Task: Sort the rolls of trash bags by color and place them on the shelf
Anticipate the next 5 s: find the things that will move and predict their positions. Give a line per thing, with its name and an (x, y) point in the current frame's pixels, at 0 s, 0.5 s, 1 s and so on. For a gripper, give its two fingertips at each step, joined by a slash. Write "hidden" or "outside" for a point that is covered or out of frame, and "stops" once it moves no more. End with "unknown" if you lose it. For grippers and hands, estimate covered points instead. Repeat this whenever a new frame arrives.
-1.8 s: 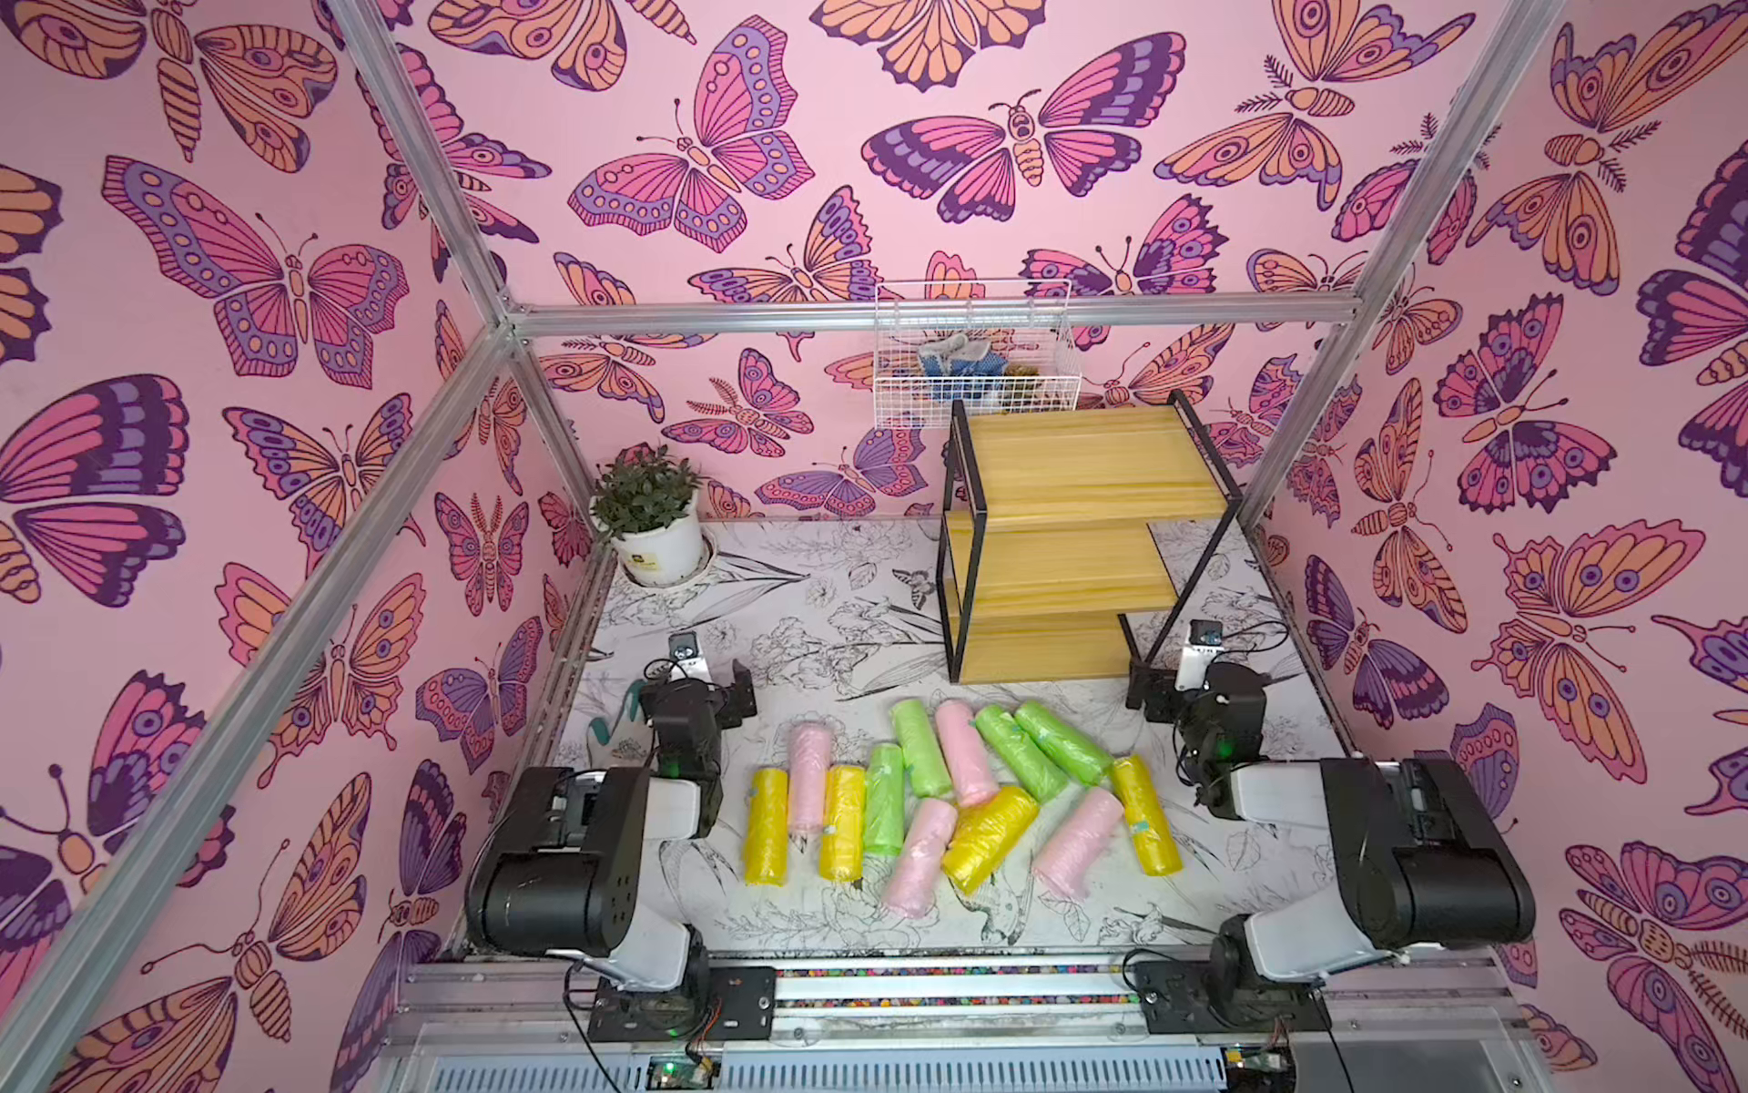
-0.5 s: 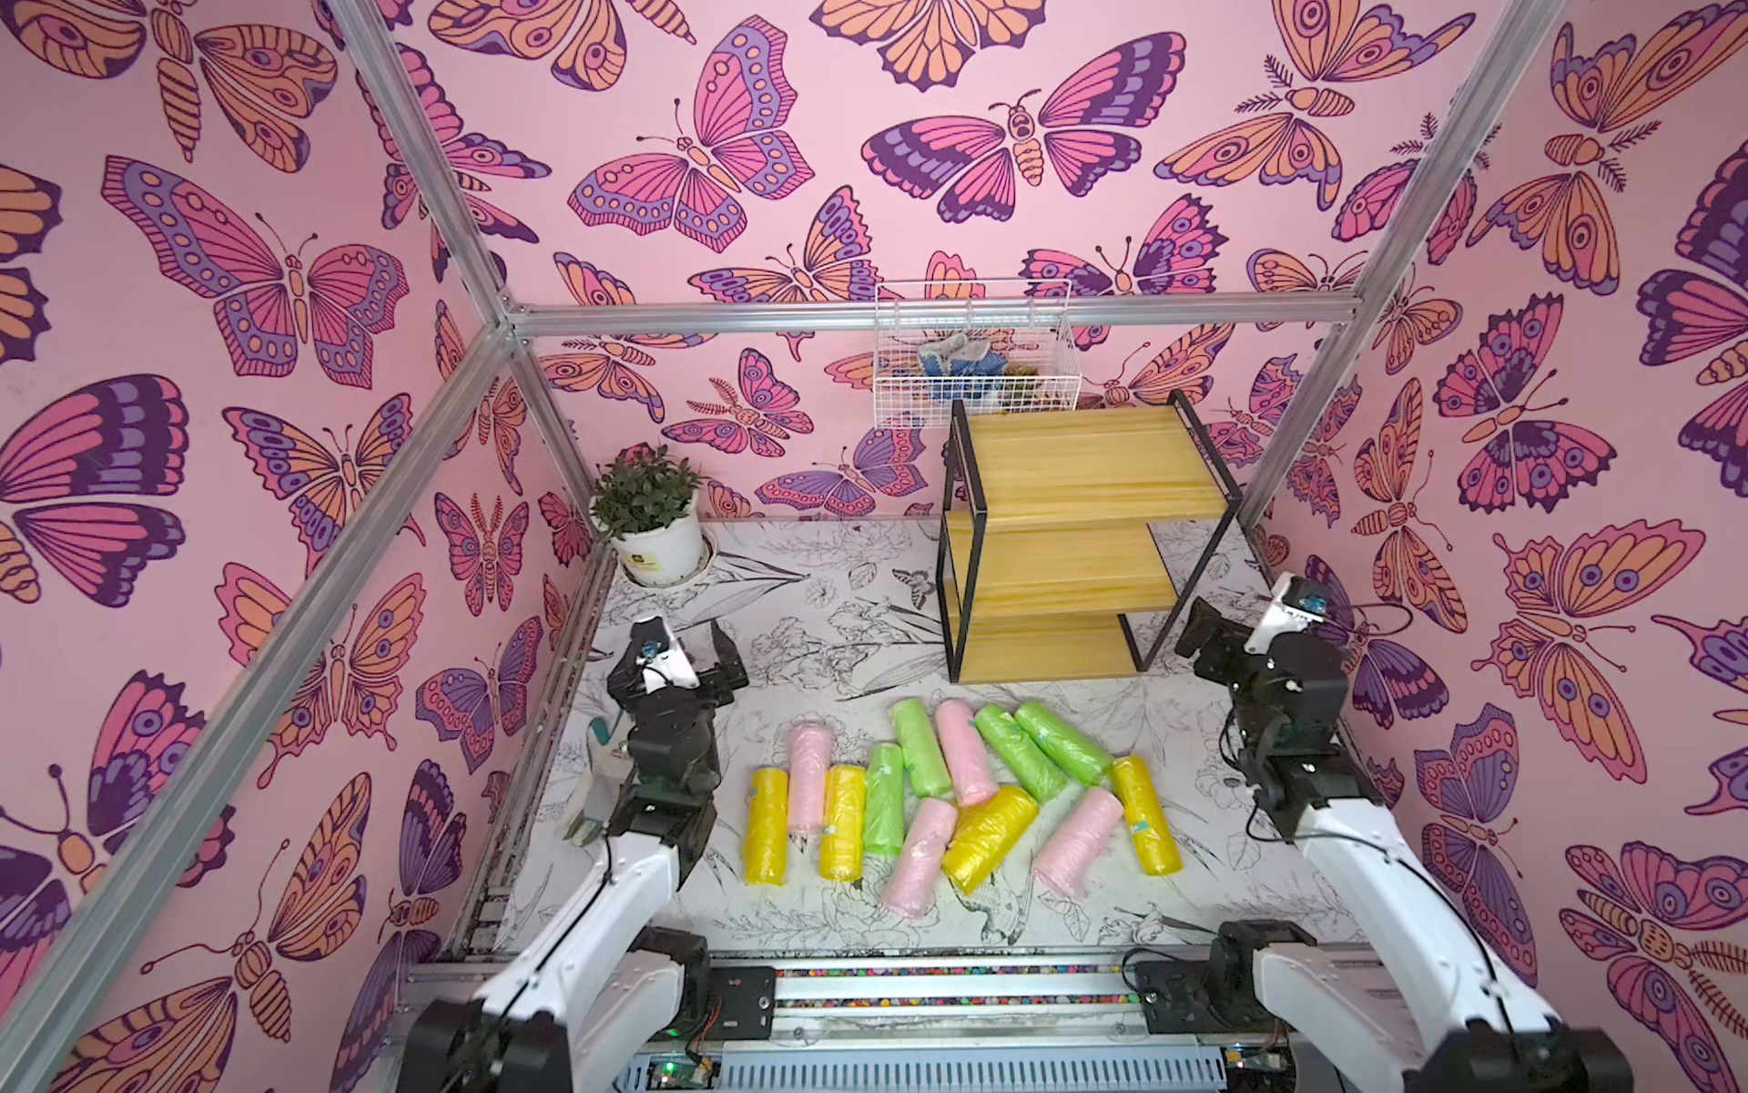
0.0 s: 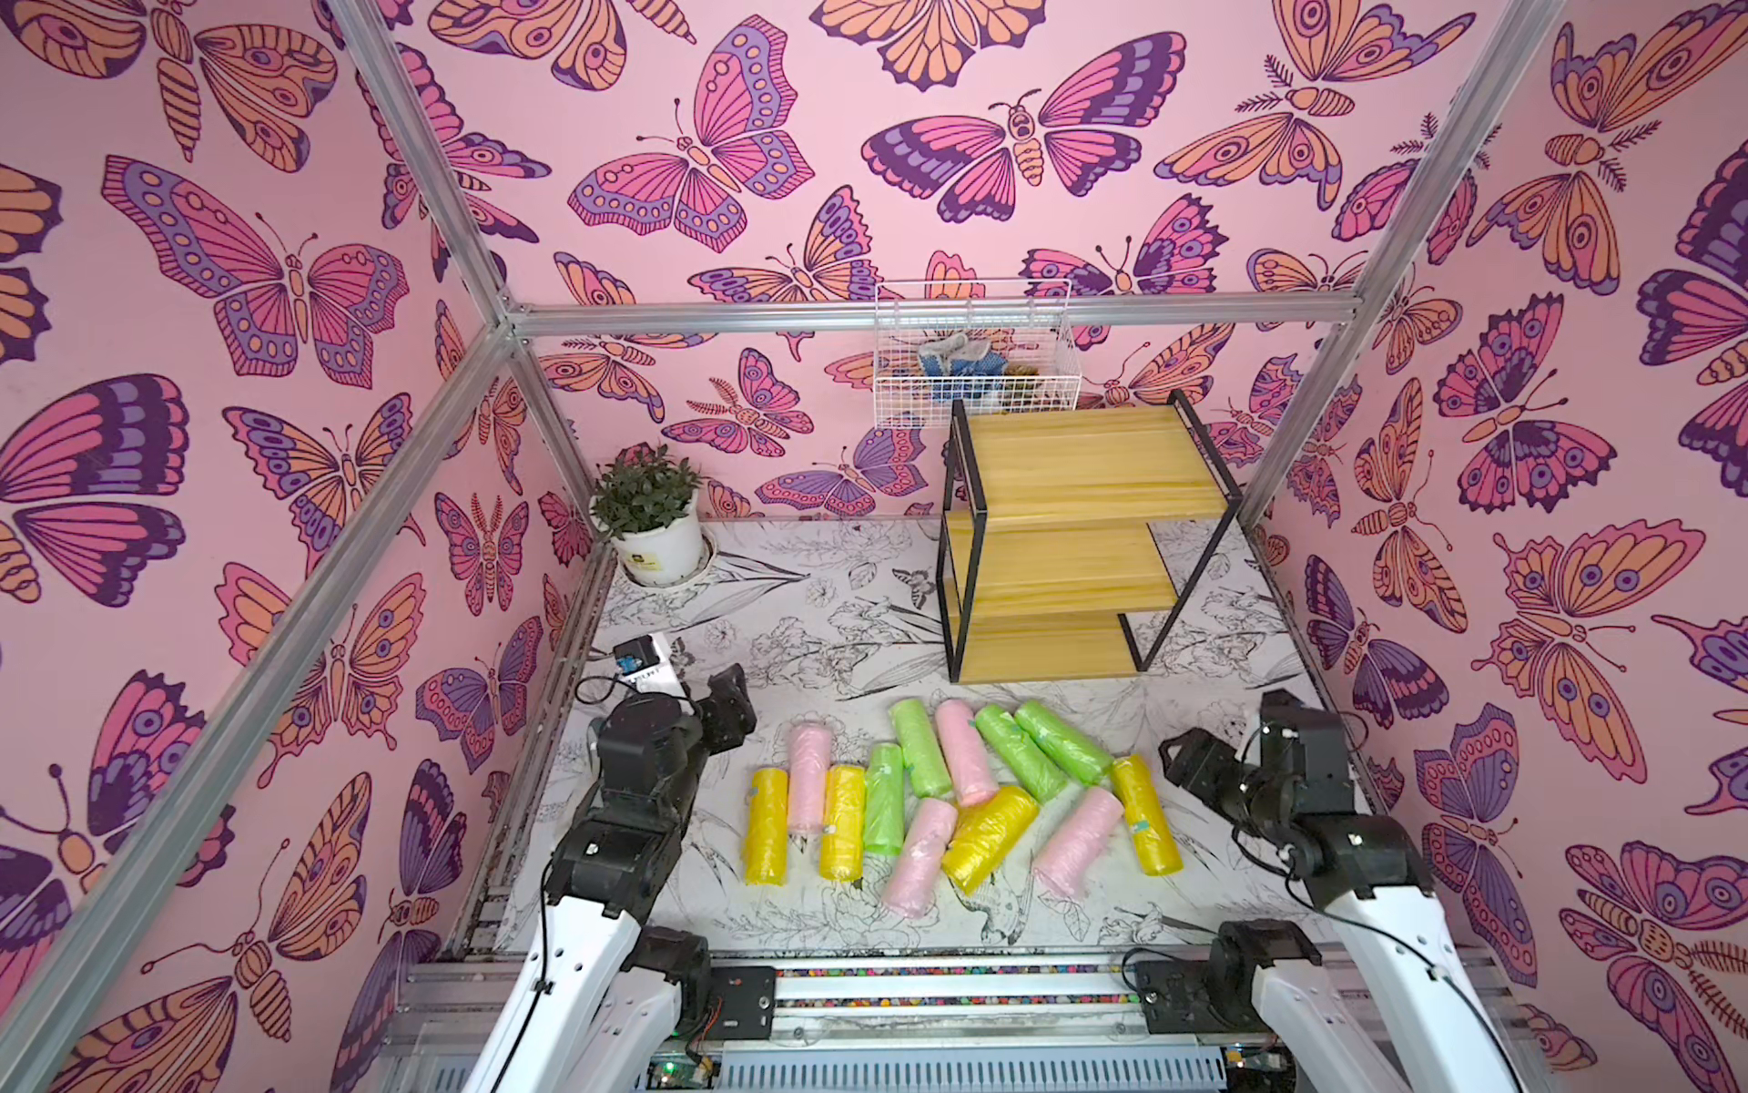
yellow trash bag roll: (1144, 814) (1144, 814) (1144, 814) (1144, 814) (1144, 806) (1147, 803) (1147, 801) (1158, 756) (1166, 626) (1066, 487) (1035, 424)
robot's left gripper: (688, 687)/(739, 668) (754, 725)/(797, 710) (781, 734)/(825, 717) (808, 723)/(862, 707) (843, 720)/(906, 711) (874, 721)/(940, 717) (875, 718)/(942, 714) (876, 719)/(942, 714) (863, 713)/(929, 706) (864, 691)/(930, 682) (869, 692)/(938, 683)
robot's right gripper: (1162, 746)/(1208, 779) (1153, 825)/(1201, 866) (1127, 843)/(1180, 876) (1133, 841)/(1182, 866) (1137, 841)/(1170, 856) (1126, 818)/(1181, 840) (1130, 819)/(1176, 834) (1149, 827)/(1170, 835) (1143, 660)/(1166, 666) (1043, 500)/(1061, 504) (1023, 444)/(1034, 453)

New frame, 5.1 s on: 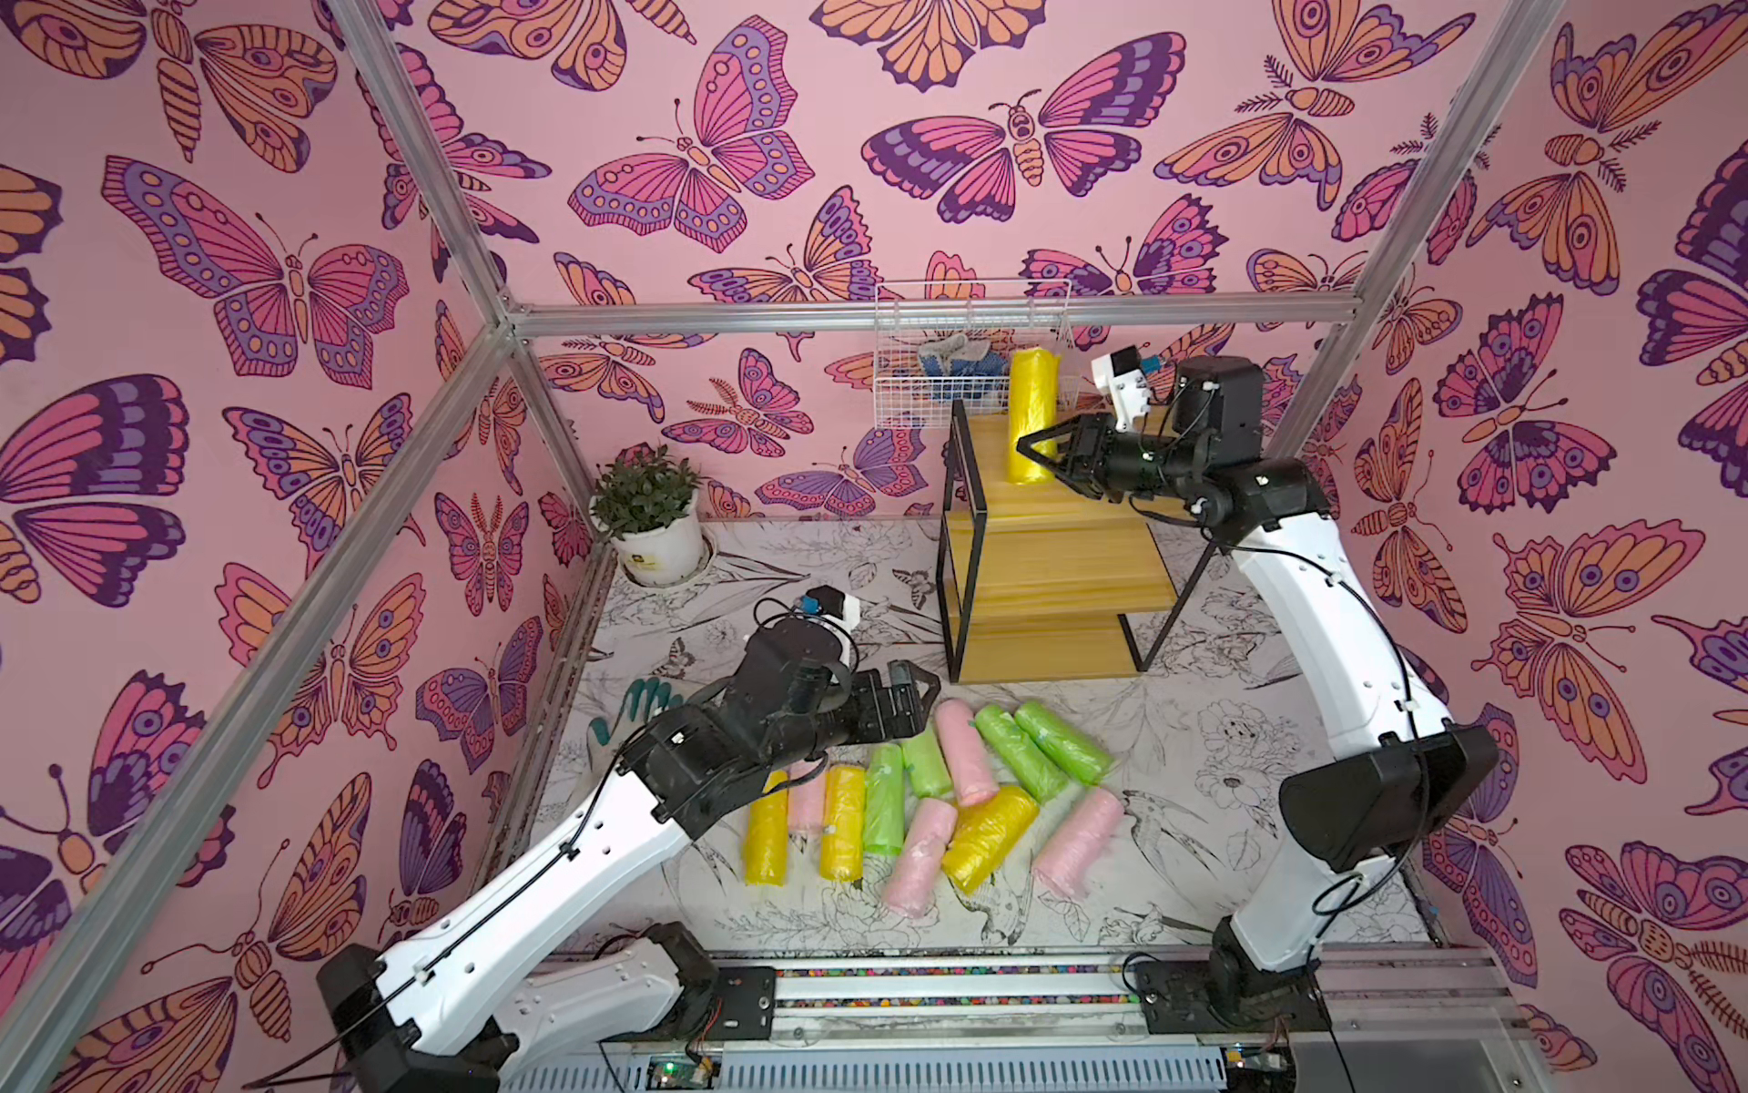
yellow trash bag roll: (1032, 415) (1022, 437) (997, 445) stops
robot's left gripper: (870, 693)/(938, 684) (870, 687)/(940, 678) (858, 691)/(928, 683) (861, 698)/(932, 692) (886, 717)/(959, 717) (891, 729)/(964, 730) (884, 734)/(956, 733) (873, 740)/(944, 738) (867, 742)/(938, 740) stops
robot's right gripper: (1020, 443)/(1031, 453) (1011, 460)/(1022, 471) (1012, 445)/(1043, 466) (1091, 442)/(1130, 461) (1144, 686)/(1194, 711) (1110, 820)/(1150, 848) (1054, 842)/(1104, 866) (1043, 846)/(1085, 866) (1031, 855)/(1074, 873) stops

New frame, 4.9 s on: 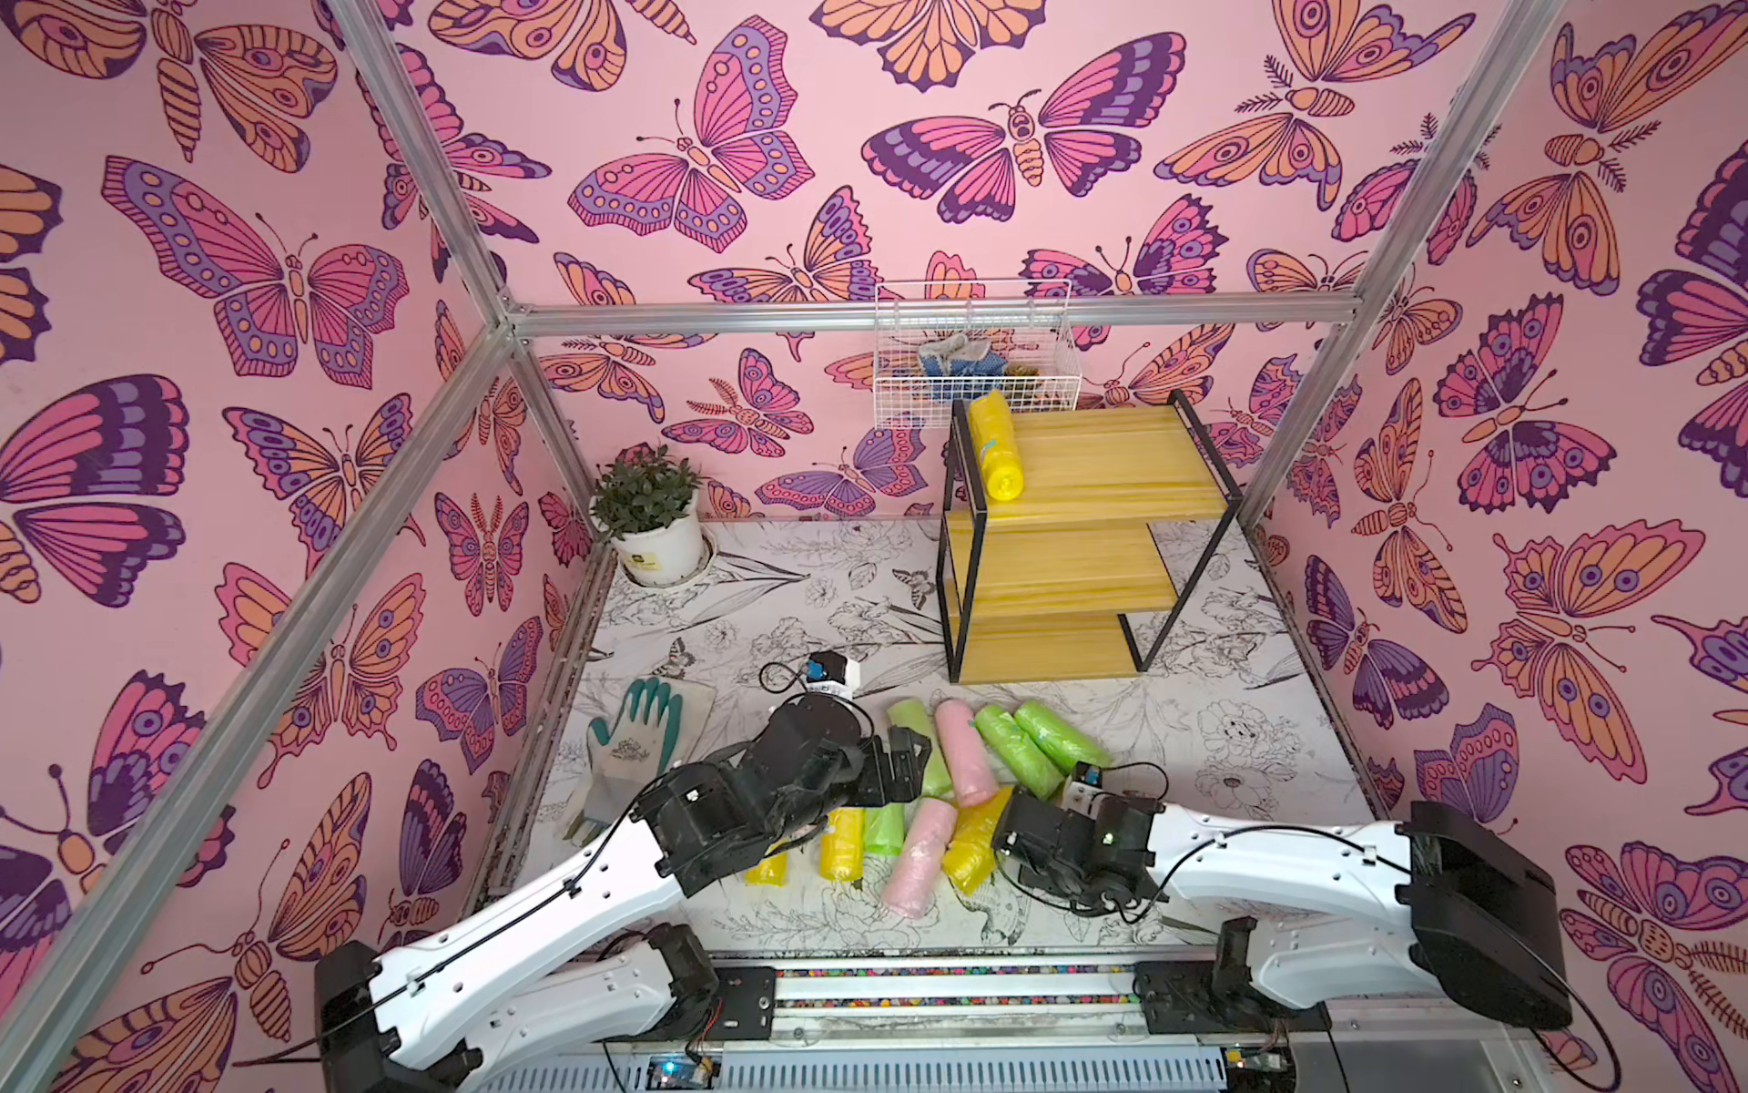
pink trash bag roll: (1060, 828) (1064, 810) (1074, 779) (1087, 692) (1042, 616) (1018, 582) (1005, 568) (994, 560) stops
robot's right gripper: (1032, 861)/(1076, 875) (1042, 865)/(1067, 872) (1061, 822)/(1077, 823) (1069, 732)/(1083, 728) (1026, 651)/(1037, 650) (1007, 605)/(1015, 606) (996, 599)/(1001, 602) (984, 588)/(988, 592) (984, 589)/(990, 594) (984, 575)/(1001, 584) (996, 585)/(1017, 596)

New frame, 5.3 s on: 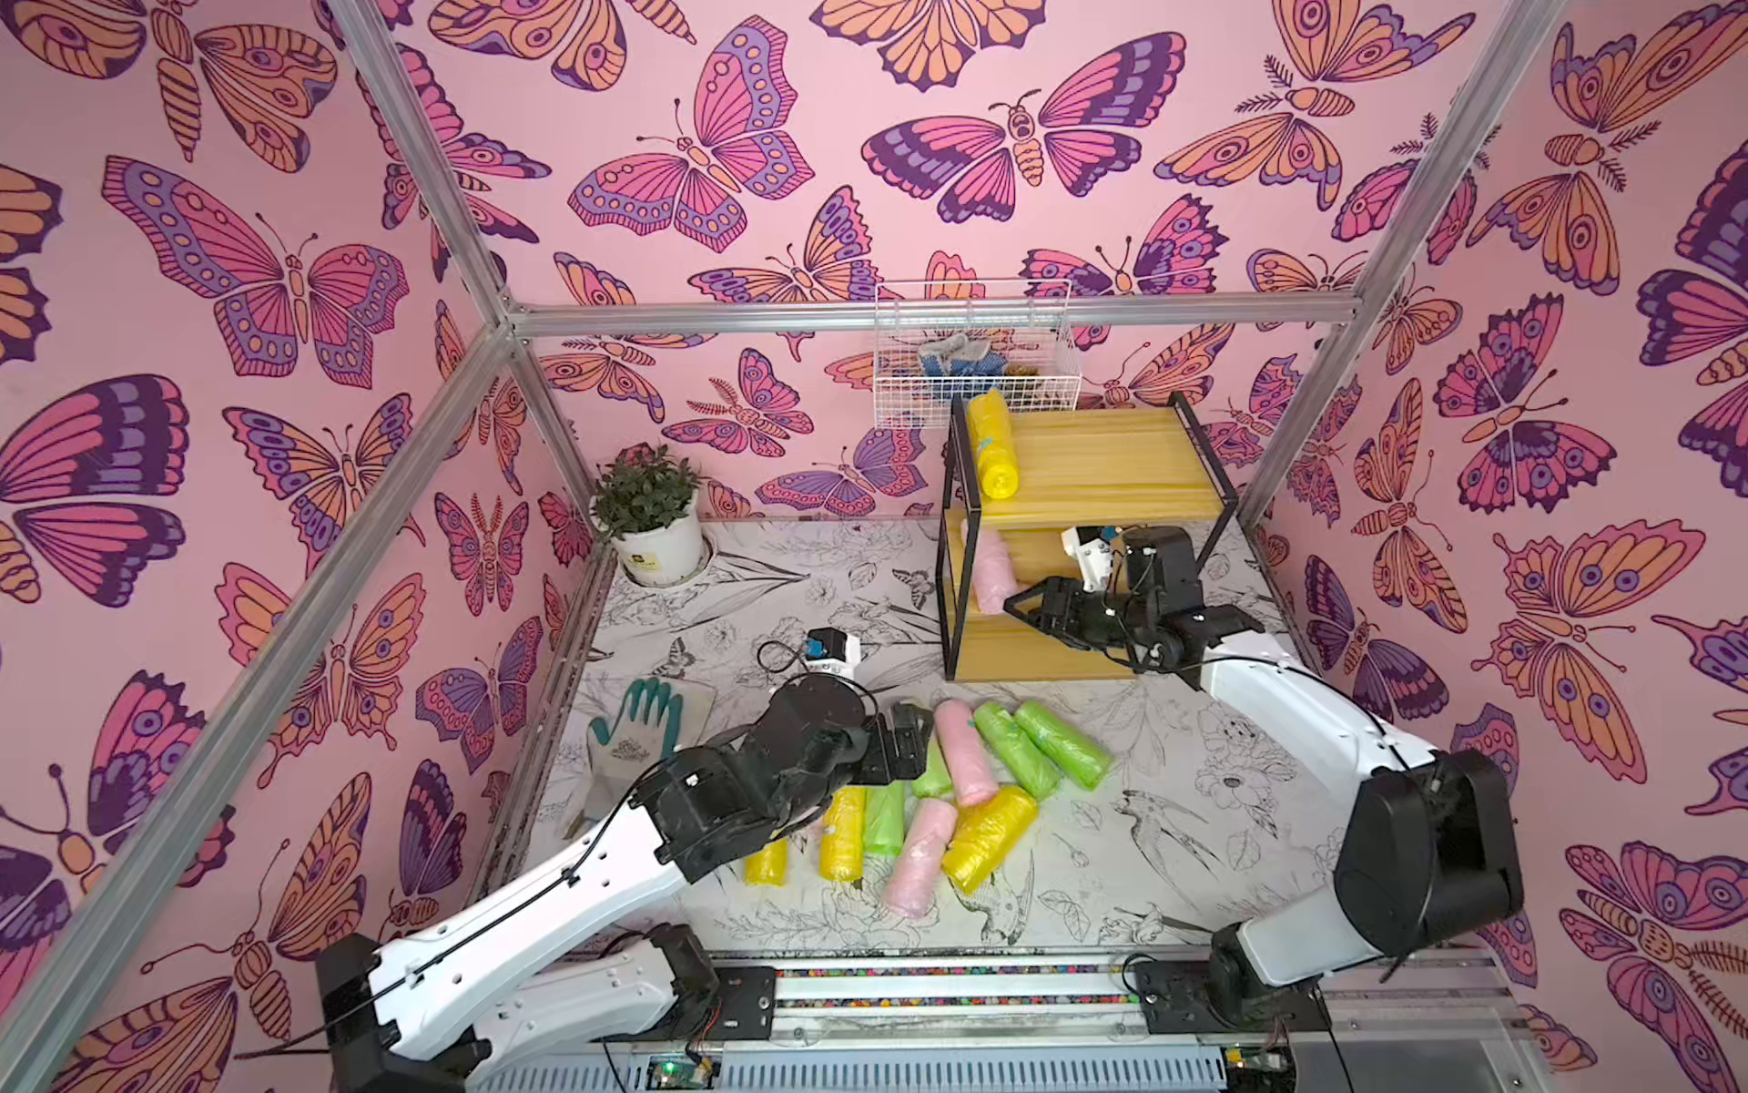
green trash bag roll: (1062, 741) (1062, 741) (1062, 741) (1062, 741) (1062, 741) (1060, 741) (1055, 743) (1054, 739) (1040, 725) (1015, 698) (1000, 664)
robot's right gripper: (1006, 605)/(1028, 616) (1039, 671)/(1067, 678) (1066, 746)/(1111, 756) (1070, 750)/(1119, 754) (1061, 754)/(1109, 755) (1059, 751)/(1107, 746) (1046, 768)/(1091, 763) (1053, 770)/(1075, 769) (1049, 775)/(1067, 776) (1004, 726)/(1014, 733) (989, 691)/(995, 700)

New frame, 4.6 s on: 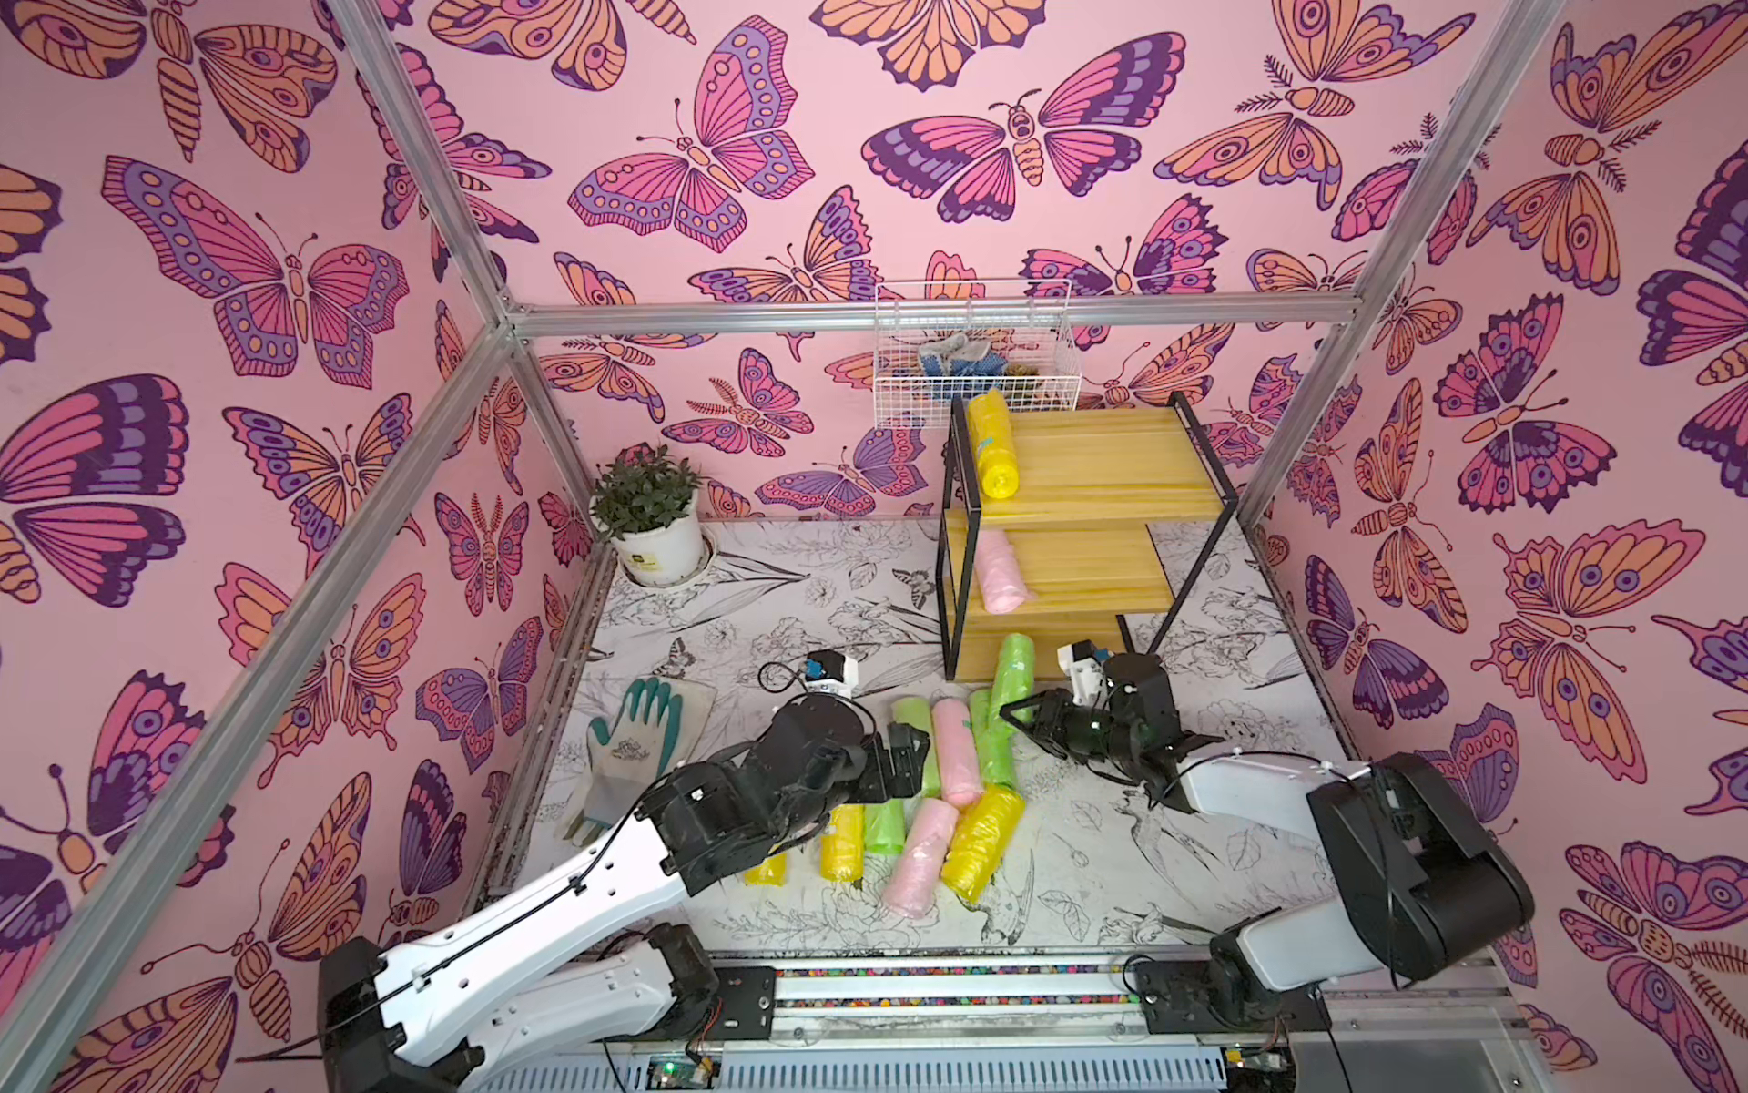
green trash bag roll: (1013, 683) (995, 658) (982, 641) stops
green trash bag roll: (991, 738) (991, 738) (991, 738) (991, 738) (991, 738) (991, 738) (991, 738) (996, 737) (1006, 736) (1017, 735) (1024, 709)
robot's right gripper: (1002, 713)/(1011, 720) (984, 683)/(989, 692) (972, 657)/(978, 666) (969, 655)/(983, 672) (974, 653)/(995, 675) (1001, 693)/(1029, 715) (991, 746)/(1034, 763) (980, 767)/(1018, 777) (988, 764)/(1021, 772) (1008, 764)/(1019, 765) (1026, 755)/(1039, 758)

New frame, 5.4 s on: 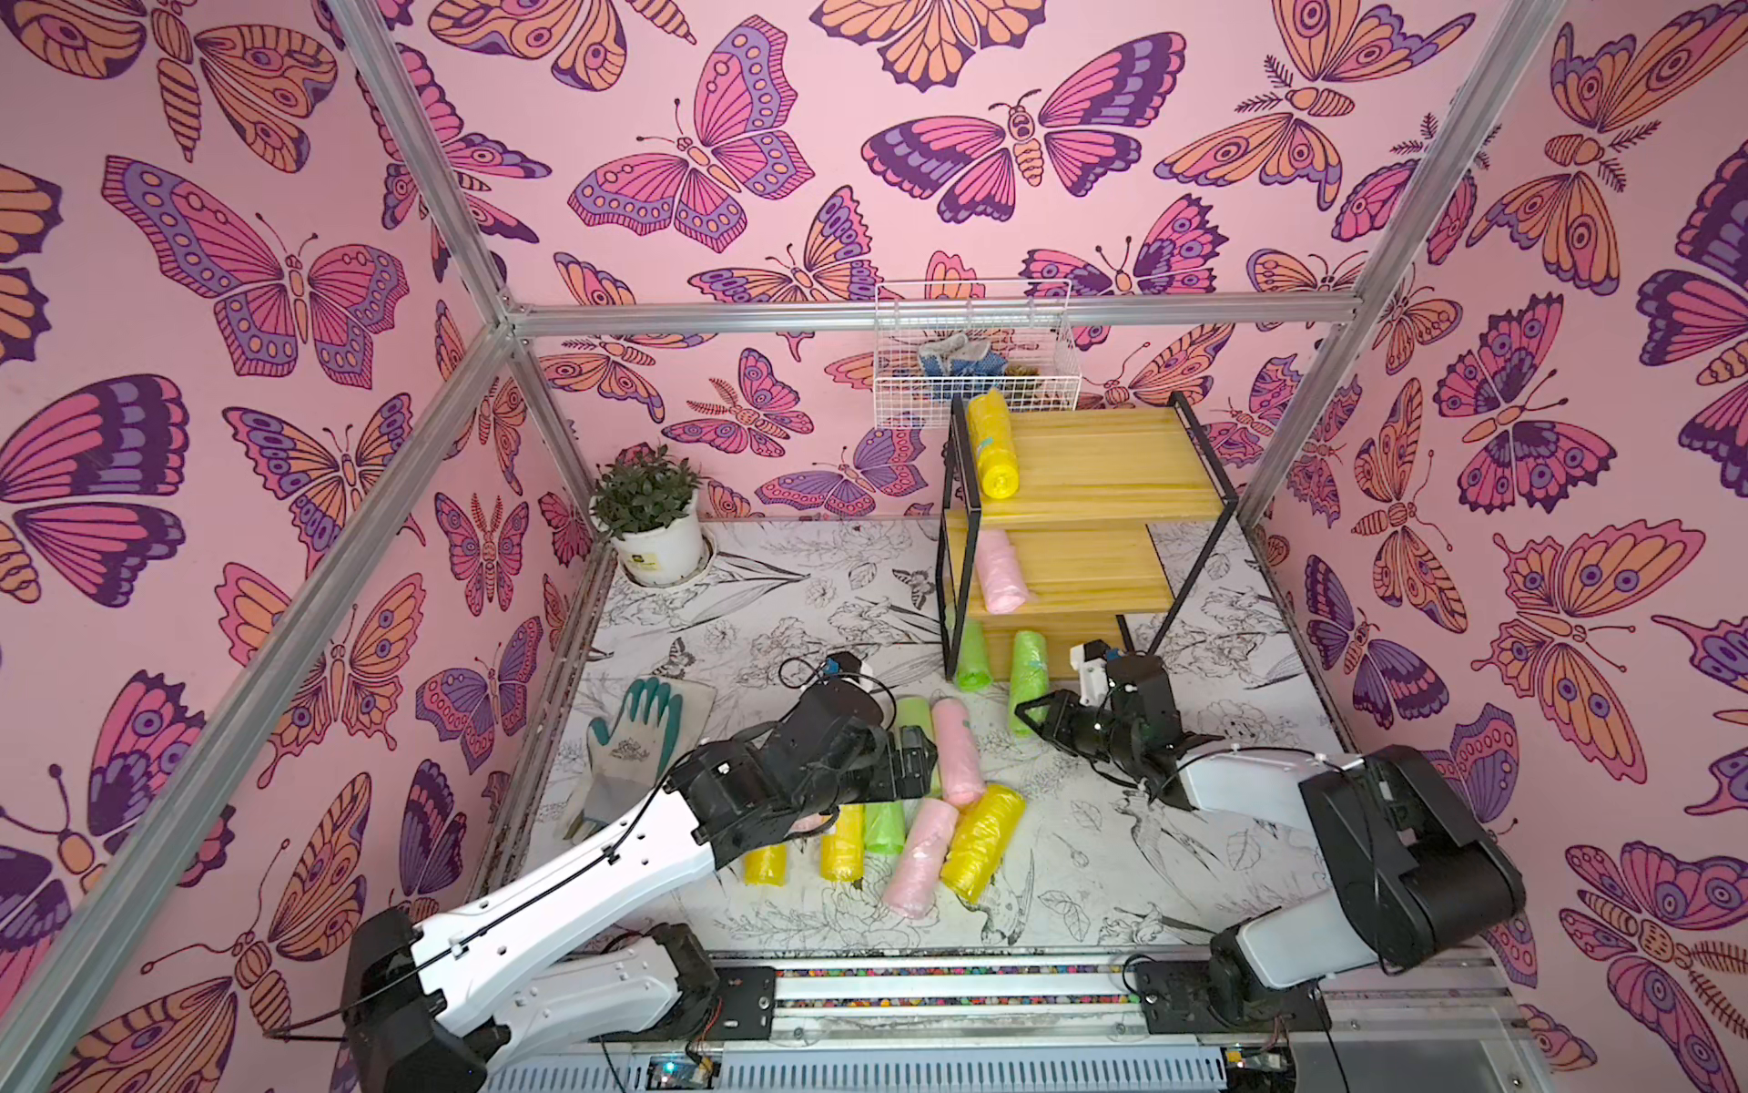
green trash bag roll: (1030, 683) (1018, 663) (1012, 645) (1006, 643) stops
robot's left gripper: (864, 759)/(935, 753) (864, 748)/(936, 745) (865, 743)/(939, 742) (862, 741)/(936, 742) (860, 751)/(935, 755) (918, 790)/(988, 812) (952, 813)/(1018, 838) (976, 812)/(1040, 836) (986, 818)/(1041, 837) (971, 831)/(1027, 850) (972, 850)/(1021, 867)
robot's right gripper: (1018, 711)/(1027, 716) (1008, 692)/(1015, 699) (1002, 656)/(1008, 663) (996, 651)/(1014, 669) (1008, 674)/(1031, 692) (1059, 719)/(1093, 732) (1133, 763)/(1174, 781) (1147, 789)/(1188, 807) (1145, 799)/(1187, 818) stops

